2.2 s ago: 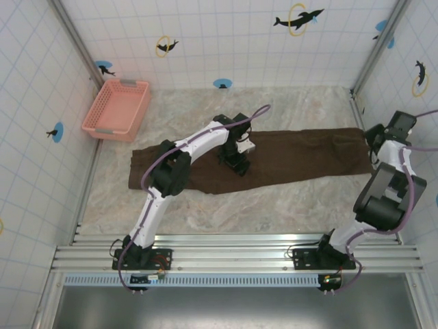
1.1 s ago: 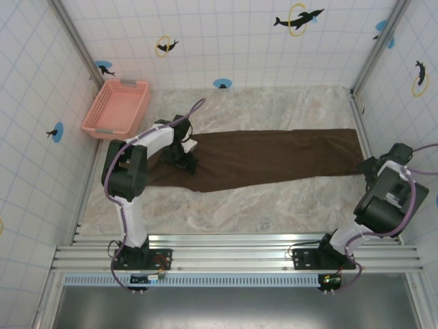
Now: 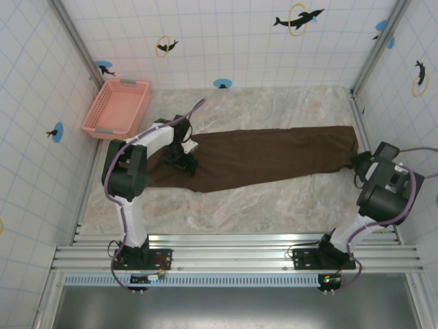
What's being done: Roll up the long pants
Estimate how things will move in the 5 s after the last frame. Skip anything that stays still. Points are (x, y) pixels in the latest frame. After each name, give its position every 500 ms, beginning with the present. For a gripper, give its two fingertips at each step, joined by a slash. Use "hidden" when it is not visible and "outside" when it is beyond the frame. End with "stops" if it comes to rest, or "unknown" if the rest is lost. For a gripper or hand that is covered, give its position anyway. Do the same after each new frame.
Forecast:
brown long pants: (235, 159) (231, 158) (232, 159) (238, 155) (252, 150) (249, 149) (237, 151) (224, 155) (220, 156) stops
robot's left gripper: (174, 167)/(192, 175) (195, 158)/(213, 168) (231, 165)/(248, 173) (242, 161)/(259, 165) (275, 155)/(290, 154) (197, 127)/(213, 120) (162, 151)/(177, 142) (152, 164)/(167, 153) (149, 168)/(165, 156) (161, 151)/(178, 144) (173, 154)/(189, 148)
robot's right gripper: (356, 160)/(356, 162) (366, 119)/(367, 121) (355, 119)/(356, 120) (344, 93)/(346, 95) (333, 76)/(334, 77) (302, 79)/(303, 79) (234, 101)/(236, 101) (174, 145)/(176, 144) (168, 171)/(180, 167) (195, 124)/(211, 120) (207, 135)/(221, 132)

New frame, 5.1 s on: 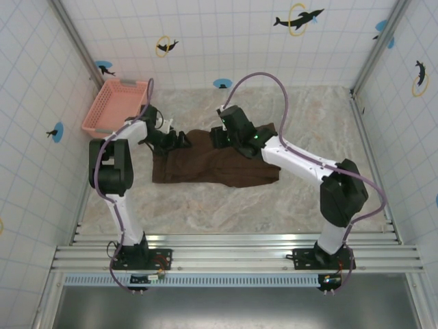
robot's left gripper: (175, 152)/(191, 146) (188, 140)/(188, 140) (180, 132)/(180, 132) (164, 140)/(170, 139) (158, 147)/(177, 145) (172, 160)/(189, 155) (175, 168)/(190, 161) (170, 166)/(186, 159) (178, 155)/(194, 148) (182, 163)/(197, 154) (185, 155)/(200, 146)
robot's right gripper: (211, 134)/(226, 132) (231, 148)/(245, 146) (246, 151)/(260, 150) (257, 157)/(272, 157) (268, 144)/(285, 143) (216, 135)/(231, 133) (204, 141)/(217, 143) (216, 135)/(229, 137) (261, 128)/(276, 129) (264, 155)/(278, 156) (266, 156)/(269, 156)

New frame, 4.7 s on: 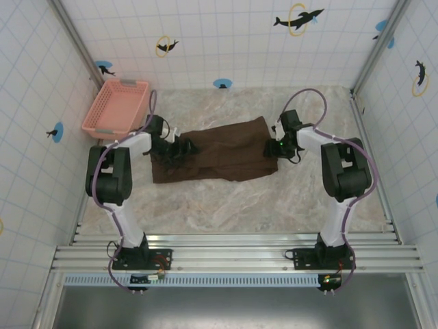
brown long pants: (218, 151) (221, 150) (230, 151) (239, 152) (230, 149) (228, 148) (225, 149) (220, 151) (215, 153) stops
robot's left gripper: (183, 162)/(198, 153) (191, 146)/(206, 138) (229, 126)/(243, 118) (228, 121)/(240, 113) (204, 112)/(219, 108) (190, 139)/(207, 135) (186, 165)/(204, 165) (170, 162)/(191, 167) (169, 167)/(190, 172) (179, 165)/(198, 170) (189, 182)/(209, 185)
robot's right gripper: (264, 154)/(276, 155) (266, 165)/(269, 165) (235, 196)/(245, 195) (223, 188)/(238, 178) (267, 203)/(272, 185) (262, 197)/(263, 181) (251, 185)/(251, 185) (226, 201)/(226, 200) (216, 183)/(216, 182) (216, 177)/(216, 177) (216, 177)/(216, 177)

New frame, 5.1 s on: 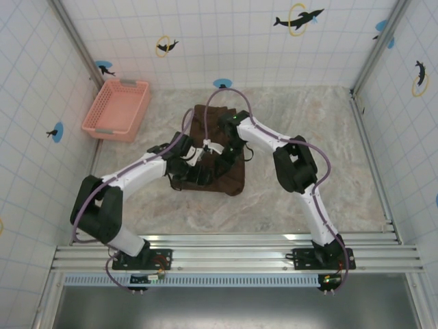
brown long pants: (214, 151) (214, 150) (214, 150) (213, 149) (213, 148) (212, 147) (212, 147) (212, 148) (211, 159) (211, 169) (209, 164)
robot's left gripper: (191, 179)/(211, 182) (196, 176)/(216, 178) (196, 176)/(216, 177) (194, 175)/(214, 178) (179, 161)/(200, 170) (162, 157)/(184, 164) (157, 156)/(179, 161) (157, 155)/(178, 161) (156, 155)/(178, 160) (155, 156)/(177, 162) (165, 176)/(185, 182)
robot's right gripper: (216, 177)/(216, 177) (225, 168)/(232, 157) (221, 197)/(226, 187) (225, 179)/(229, 172) (220, 178)/(225, 172) (218, 188)/(222, 170) (218, 192)/(218, 175) (210, 180)/(209, 175) (210, 183)/(210, 180) (207, 192)/(208, 191) (202, 180)/(203, 179)

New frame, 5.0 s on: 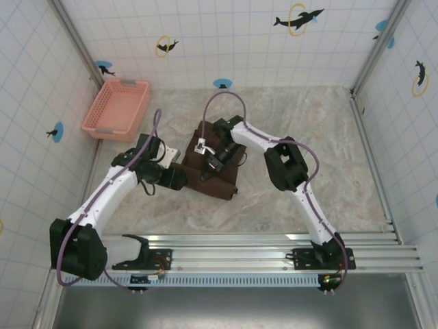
brown long pants: (209, 164) (210, 162) (214, 158) (214, 156) (215, 154) (214, 152) (208, 160) (211, 162) (216, 159) (219, 157) (221, 155)
robot's left gripper: (165, 176)/(186, 182) (182, 173)/(201, 176) (186, 167)/(205, 170) (186, 165)/(206, 167) (187, 164)/(206, 166) (186, 164)/(205, 167) (169, 146)/(191, 151) (160, 145)/(183, 150) (173, 150)/(193, 155) (190, 153)/(209, 157) (202, 146)/(221, 151)
robot's right gripper: (202, 179)/(203, 179) (205, 175)/(206, 176) (220, 155)/(227, 145) (213, 202)/(214, 184) (214, 185)/(214, 174) (218, 176)/(218, 174) (214, 180)/(214, 176) (211, 179)/(212, 177) (207, 165)/(208, 166) (210, 162)/(211, 163) (213, 164)/(220, 166)

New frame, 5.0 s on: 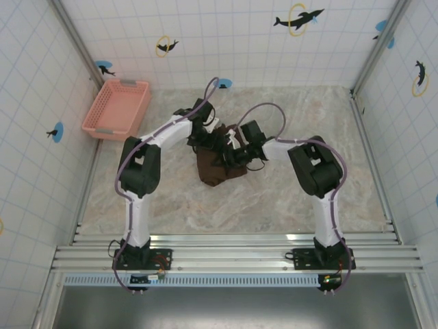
brown long pants: (221, 155) (221, 154) (222, 154) (222, 153) (225, 151) (227, 147) (220, 147) (226, 151) (218, 152) (214, 152) (211, 152)
robot's left gripper: (202, 146)/(221, 151) (200, 149)/(220, 154) (200, 149)/(220, 154) (200, 149)/(219, 155) (201, 149)/(220, 154) (205, 151)/(223, 155) (175, 137)/(196, 140) (169, 147)/(189, 150) (190, 138)/(209, 141) stops
robot's right gripper: (213, 164)/(220, 166) (201, 181)/(216, 167) (199, 184)/(210, 168) (192, 181)/(205, 169) (205, 177)/(216, 165) (226, 170)/(228, 168) (219, 178)/(222, 176) (216, 175)/(219, 175) (206, 172)/(207, 173) (202, 175)/(203, 175) (217, 175)/(234, 166)

